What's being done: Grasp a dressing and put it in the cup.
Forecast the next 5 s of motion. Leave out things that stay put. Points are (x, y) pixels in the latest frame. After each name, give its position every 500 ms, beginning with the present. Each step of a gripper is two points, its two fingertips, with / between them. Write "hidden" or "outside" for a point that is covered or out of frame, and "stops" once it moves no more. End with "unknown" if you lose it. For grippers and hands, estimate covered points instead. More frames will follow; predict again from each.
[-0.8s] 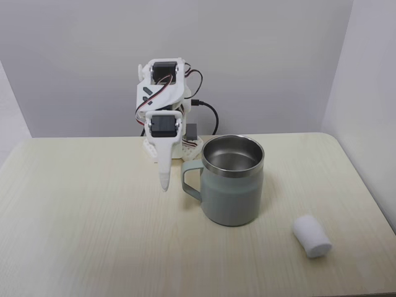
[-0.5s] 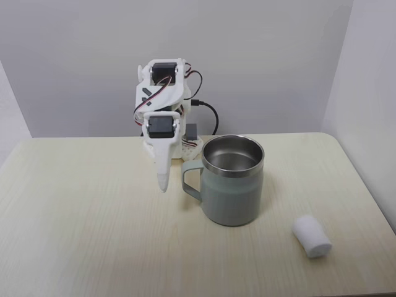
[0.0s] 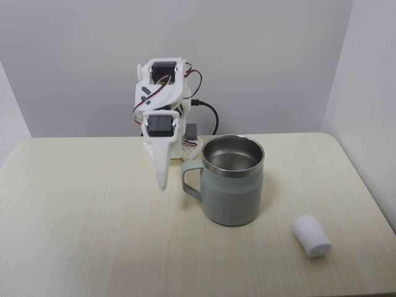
white gauze roll: (312, 236) (312, 236) (312, 236) (312, 236) (311, 235) (314, 222) (322, 172) (282, 156) (242, 139) hidden hidden
white robot gripper: (163, 187)/(163, 190) (176, 143)/(177, 145) (237, 179)/(262, 180) (287, 214)/(331, 215) (296, 239)/(332, 239) (302, 227)/(325, 226) (311, 180)/(334, 177) (273, 163)/(293, 160) (235, 147)/(253, 143) (221, 141)/(244, 136) (222, 142)/(252, 135)

